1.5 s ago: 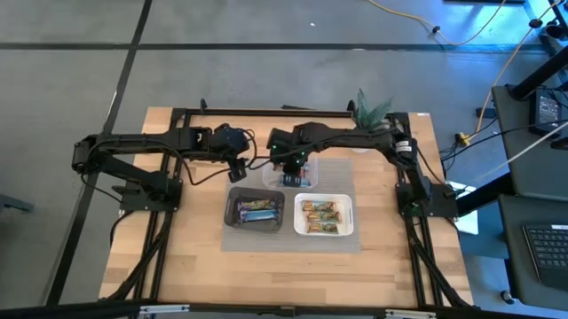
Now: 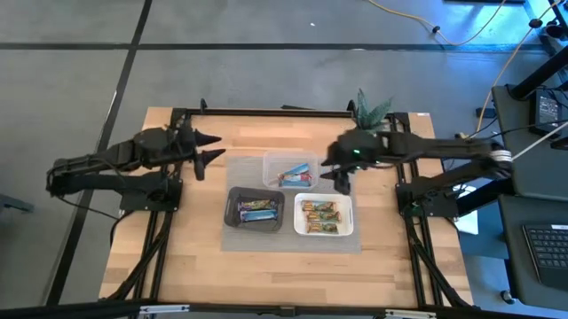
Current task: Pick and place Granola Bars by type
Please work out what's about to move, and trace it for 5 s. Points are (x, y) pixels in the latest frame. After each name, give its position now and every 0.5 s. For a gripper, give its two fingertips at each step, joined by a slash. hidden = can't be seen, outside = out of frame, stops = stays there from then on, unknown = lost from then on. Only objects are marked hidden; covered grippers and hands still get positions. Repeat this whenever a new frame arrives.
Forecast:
robot's left gripper: (222, 139)/(226, 150) (219, 145)/(223, 154) (214, 146)/(217, 155) (210, 146)/(214, 154) (215, 149)/(219, 157) stops
robot's right gripper: (319, 177)/(321, 166) (330, 184)/(330, 174) (342, 181)/(341, 172) (351, 175)/(349, 165) (353, 174)/(352, 164) (358, 170)/(357, 160) (360, 163)/(361, 154) stops

